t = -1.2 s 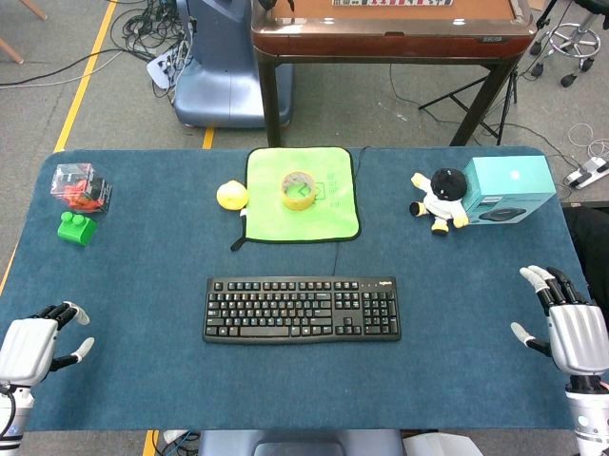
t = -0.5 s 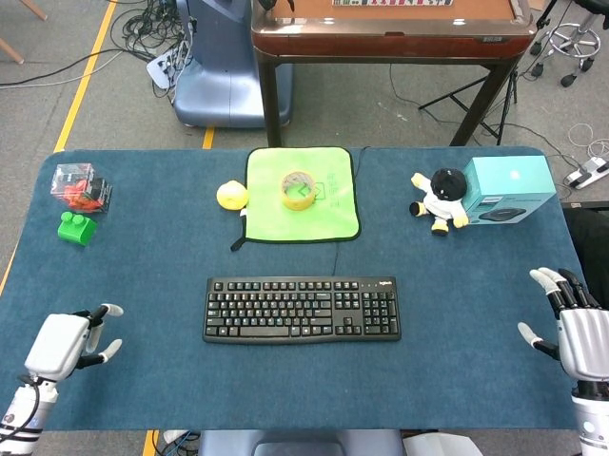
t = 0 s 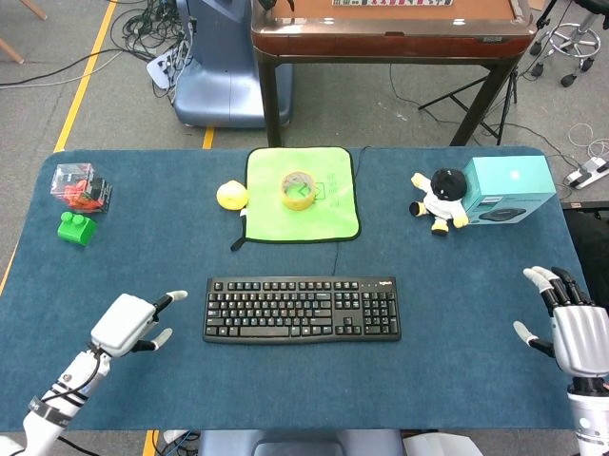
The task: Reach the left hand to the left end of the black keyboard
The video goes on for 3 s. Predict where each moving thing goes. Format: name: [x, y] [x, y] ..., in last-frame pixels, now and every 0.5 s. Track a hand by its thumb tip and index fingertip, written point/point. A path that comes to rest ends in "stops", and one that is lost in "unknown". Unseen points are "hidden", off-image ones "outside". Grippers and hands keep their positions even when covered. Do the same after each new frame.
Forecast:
left robot hand: [170, 330]/[186, 294] [187, 312]/[206, 279] [188, 309]/[206, 279] [191, 311]/[209, 284] [198, 311]/[216, 286] [201, 309]/[219, 283] [203, 305]/[222, 277]

